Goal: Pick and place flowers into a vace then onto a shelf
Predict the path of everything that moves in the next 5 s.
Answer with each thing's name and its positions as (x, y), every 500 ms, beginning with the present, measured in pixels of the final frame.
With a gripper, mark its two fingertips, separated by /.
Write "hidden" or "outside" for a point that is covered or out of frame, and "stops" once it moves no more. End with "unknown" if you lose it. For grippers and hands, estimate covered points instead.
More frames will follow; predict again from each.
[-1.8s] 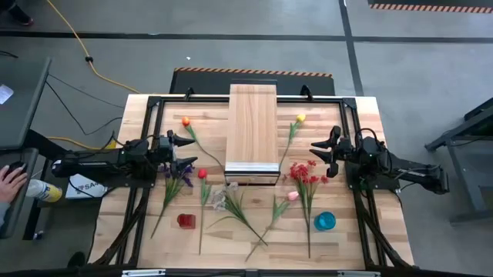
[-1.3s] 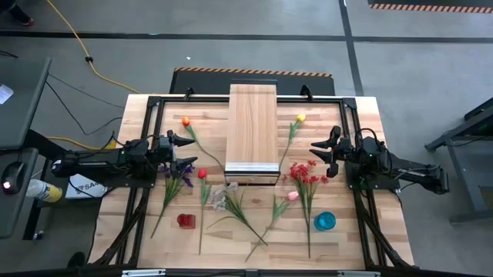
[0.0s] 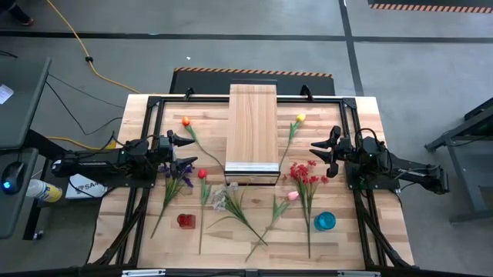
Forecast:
robot's left gripper: (195, 141)/(198, 159) (195, 141)/(198, 159) (184, 126)/(182, 142) (175, 125)/(171, 142) (180, 124)/(178, 140) (180, 124)/(178, 137) (184, 128)/(184, 138) (181, 138)/(192, 141) (172, 131)/(189, 130) (187, 134)/(205, 129) (186, 134)/(202, 127)
robot's right gripper: (310, 149)/(310, 144) (310, 149)/(310, 144) (314, 145)/(314, 141) (362, 134)/(360, 128) (365, 134)/(363, 128) (366, 133)/(364, 127) (368, 126)/(367, 120) (349, 110)/(349, 104) (332, 105)/(333, 98) (339, 103)/(340, 97) (350, 102)/(352, 95)

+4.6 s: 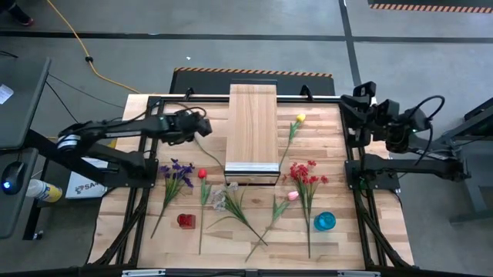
orange tulip: (201, 144) (201, 144) (201, 144) (201, 144) (200, 145) (198, 146) (197, 145) (194, 135) (191, 125) (200, 120) (220, 132)
robot's left gripper: (188, 134)/(205, 129) (185, 133)/(201, 126) (181, 131)/(197, 123) (182, 136)/(198, 130) (184, 136)/(195, 132) (189, 136)/(191, 135) (190, 134)/(191, 134) (187, 118)/(188, 117) (180, 104)/(181, 103) (193, 95)/(194, 95) (217, 108)/(217, 108)
robot's right gripper: (342, 103)/(343, 96) (348, 103)/(350, 96) (345, 104)/(347, 97) (343, 105)/(346, 98) (342, 105)/(345, 98) (341, 106)/(343, 99) (340, 106)/(343, 99) (340, 106)/(343, 99) (340, 106)/(343, 99) (341, 103)/(344, 96) (335, 91)/(339, 86)

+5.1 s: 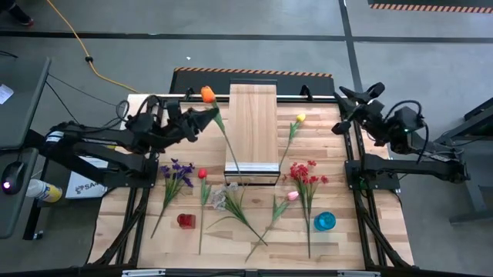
orange tulip: (225, 135) (250, 151) (264, 164) (279, 171) (284, 175) (291, 179) (300, 185) (305, 186) (304, 181) (304, 177) (305, 175)
robot's left gripper: (221, 111)/(221, 111) (252, 127)/(252, 128) (269, 141)/(270, 142) (283, 150)/(283, 152) (288, 150)/(289, 152) (302, 161)/(303, 163) (311, 165)/(312, 168) (324, 171)/(325, 173) (317, 160)/(319, 163) (319, 156)/(320, 158) (320, 154)/(321, 156)
robot's right gripper: (332, 93)/(336, 88) (327, 98)/(331, 93) (331, 97)/(335, 93) (334, 95)/(339, 91) (331, 98)/(335, 94) (331, 98)/(335, 94) (331, 98)/(336, 94) (333, 97)/(337, 93) (316, 139)/(316, 134) (322, 159)/(318, 153) (314, 173)/(306, 161)

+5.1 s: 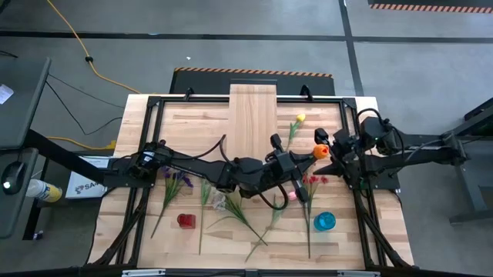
orange tulip: (305, 175) (305, 175) (305, 175) (307, 174) (309, 172) (312, 170) (317, 165) (326, 155) (337, 155) (346, 165) (355, 175)
robot's right gripper: (313, 172)/(305, 160) (310, 171)/(302, 160) (308, 170)/(302, 161) (307, 165)/(306, 163) (307, 165)/(306, 165) (307, 165)/(307, 165) (316, 161)/(316, 161) (324, 155)/(324, 155) (331, 154)/(331, 154) (345, 166)/(345, 166) (350, 179)/(350, 179)

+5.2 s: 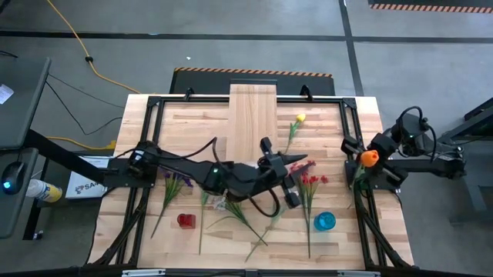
orange tulip: (359, 179) (356, 180) (346, 179) (341, 184) (331, 192) (327, 195) (327, 196) (330, 193) (329, 195) (327, 197) (324, 197)
robot's left gripper: (306, 154)/(311, 164) (276, 151)/(284, 159) (264, 149)/(272, 156) (256, 146)/(265, 152) (256, 147)/(264, 153) (255, 155)/(263, 161) stops
robot's right gripper: (354, 180)/(354, 180) (350, 180)/(350, 180) (339, 180)/(339, 180) (336, 187)/(336, 187) (326, 195)/(326, 195) (324, 194)/(324, 194) (324, 195)/(324, 195) (327, 192)/(327, 192) (326, 193)/(326, 193) (326, 197)/(325, 196) (328, 200)/(326, 198)

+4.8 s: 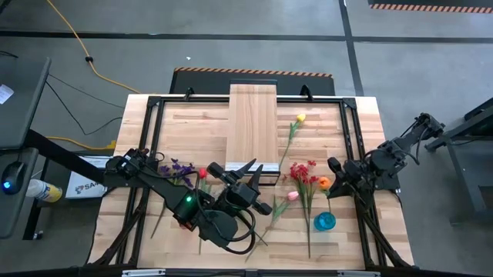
orange tulip: (327, 199) (320, 196) (313, 193) stops
robot's right gripper: (326, 198)/(325, 196) (330, 203)/(328, 200) (329, 202)/(327, 199) (324, 200)/(322, 197) (324, 200)/(319, 193) (319, 199)/(314, 190) (319, 197)/(314, 187) (317, 199)/(313, 188) (314, 200)/(310, 189) (311, 196)/(308, 186) (311, 194)/(309, 189)

